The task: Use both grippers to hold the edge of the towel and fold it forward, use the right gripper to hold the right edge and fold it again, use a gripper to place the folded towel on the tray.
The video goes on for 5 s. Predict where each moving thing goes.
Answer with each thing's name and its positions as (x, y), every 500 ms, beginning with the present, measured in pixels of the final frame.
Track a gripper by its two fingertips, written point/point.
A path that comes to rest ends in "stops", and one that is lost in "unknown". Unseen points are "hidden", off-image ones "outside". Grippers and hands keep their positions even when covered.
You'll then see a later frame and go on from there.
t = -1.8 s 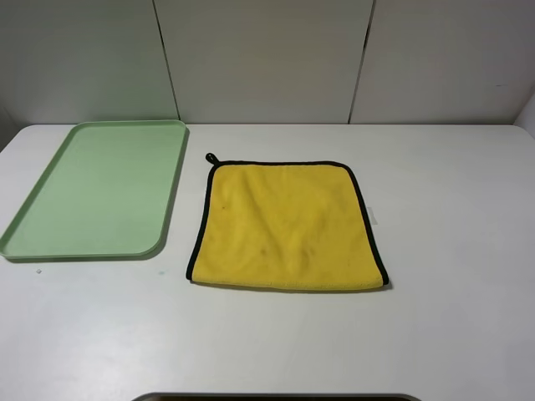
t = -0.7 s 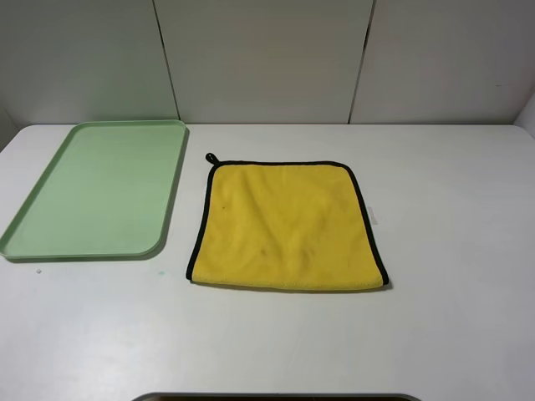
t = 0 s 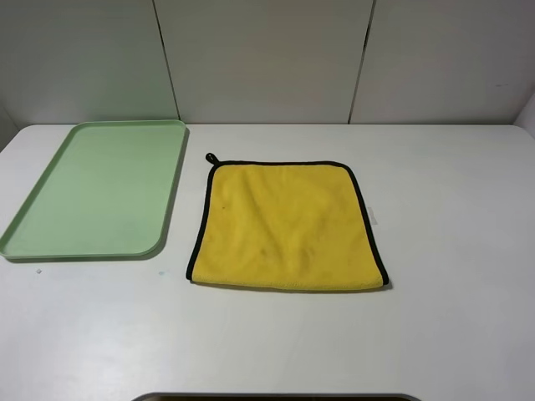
left gripper: outside outside (14, 184)/(0, 145) (125, 238)/(99, 176) (157, 282)/(149, 216) (183, 312)/(189, 245) (192, 313)/(197, 247) (200, 314)/(204, 250) (209, 320)/(214, 254) (219, 313)/(221, 258) (223, 292)/(223, 268)
right gripper: outside outside (522, 194)/(533, 146) (398, 227)/(440, 167) (365, 278)/(389, 214) (343, 318)/(352, 250) (348, 325)/(353, 257) (353, 332)/(354, 263) (354, 333)/(354, 263) (352, 331)/(354, 265) (348, 310)/(349, 280)

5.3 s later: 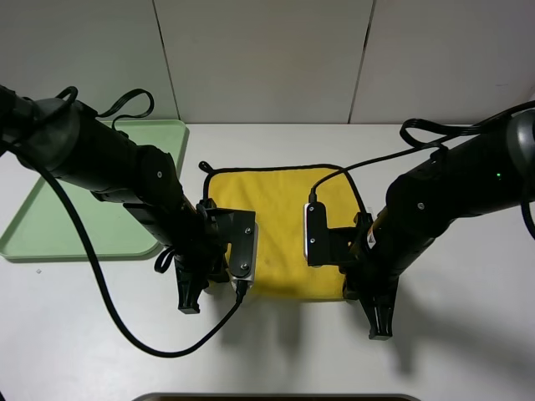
yellow towel with black trim: (285, 234) (285, 234) (286, 230) (288, 225) (291, 227) (294, 229) (297, 231) (303, 238) (303, 240) (297, 235) (297, 230)
left gripper: (224, 281)/(223, 275) (223, 281)/(222, 275) (218, 276)/(218, 269) (213, 255)/(213, 250) (208, 247)/(208, 241) (202, 239)/(202, 233) (197, 231)/(197, 225) (216, 234)/(216, 228) (228, 223)/(227, 218) (232, 206)/(231, 200) (233, 193)/(233, 187)
right gripper: (346, 297)/(347, 290) (347, 294)/(348, 288) (350, 283)/(351, 276) (359, 272)/(360, 265) (367, 264)/(368, 257) (374, 256)/(376, 250) (381, 248)/(384, 242) (373, 240)/(375, 234) (359, 231)/(361, 225) (345, 214)/(346, 208) (340, 199)/(341, 193)

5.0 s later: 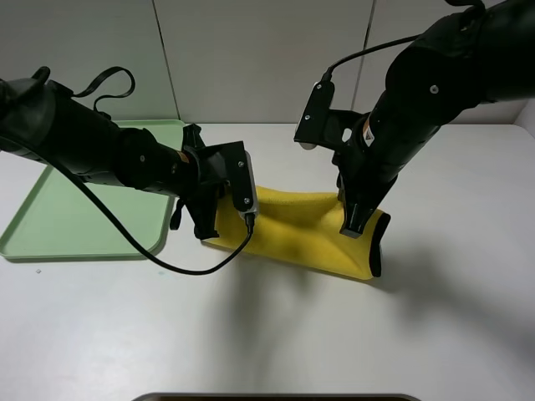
left gripper: (233, 194)/(232, 188) (237, 186)/(236, 179) (238, 190)/(235, 175) (240, 194)/(234, 170) (242, 197)/(233, 167) (243, 196)/(234, 167) (243, 195)/(234, 167) (243, 195)/(234, 167) (243, 195)/(234, 167) (243, 192)/(231, 159) (244, 183)/(223, 152)
right gripper: (339, 200)/(341, 194) (341, 191)/(343, 185) (343, 201)/(340, 187) (345, 211)/(338, 190) (358, 209)/(349, 183) (423, 173)/(415, 148) (521, 136)/(514, 112) outside outside outside outside

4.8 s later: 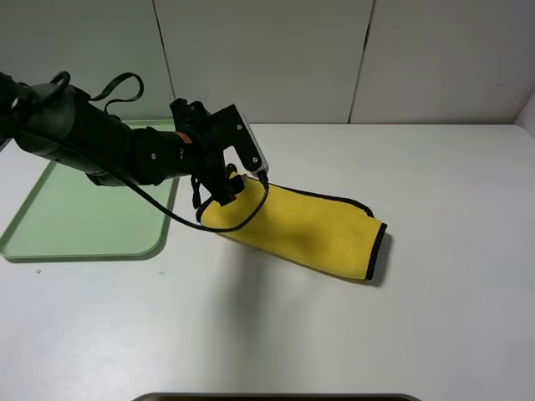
left gripper: (242, 187)/(227, 150) (247, 178)/(219, 153) (251, 169)/(210, 155) (252, 163)/(201, 158) (246, 168)/(193, 162) (243, 179)/(186, 179) (240, 187)/(181, 191) (240, 192)/(182, 192) (232, 200)/(173, 198) (230, 197)/(172, 192) (231, 192)/(174, 186)

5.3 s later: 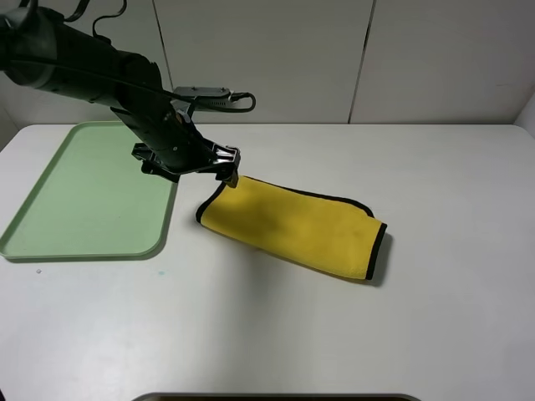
yellow towel with black trim: (293, 227) (293, 227) (293, 227) (293, 227) (293, 227) (287, 226) (232, 216) (201, 214) (219, 226) (231, 233) (231, 231)
left gripper: (234, 187)/(177, 182) (242, 190)/(188, 179) (247, 208)/(202, 198) (242, 211)/(210, 202) (232, 210)/(224, 206) (225, 203)/(218, 199) (179, 174)/(172, 170) (160, 168)/(154, 164) (200, 189)/(194, 185) (236, 216)/(228, 212) (255, 215)/(216, 197)

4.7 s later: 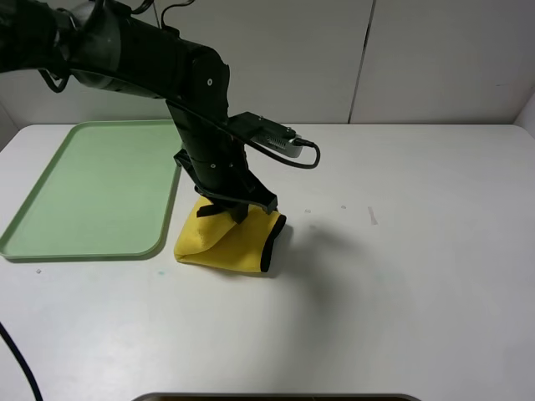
yellow towel with black trim: (231, 233) (232, 230) (232, 230) (233, 231) (234, 233) (232, 234) (226, 236) (211, 235) (187, 223) (158, 211) (129, 200)
left gripper: (240, 222)/(232, 217) (264, 211)/(207, 185) (218, 195)/(156, 175) (230, 210)/(172, 195) (243, 225)/(187, 215) (241, 231)/(200, 224) (229, 231)/(211, 226) (212, 228)/(203, 223) (185, 214)/(176, 209) (153, 200)/(145, 196) (122, 192)/(113, 187)

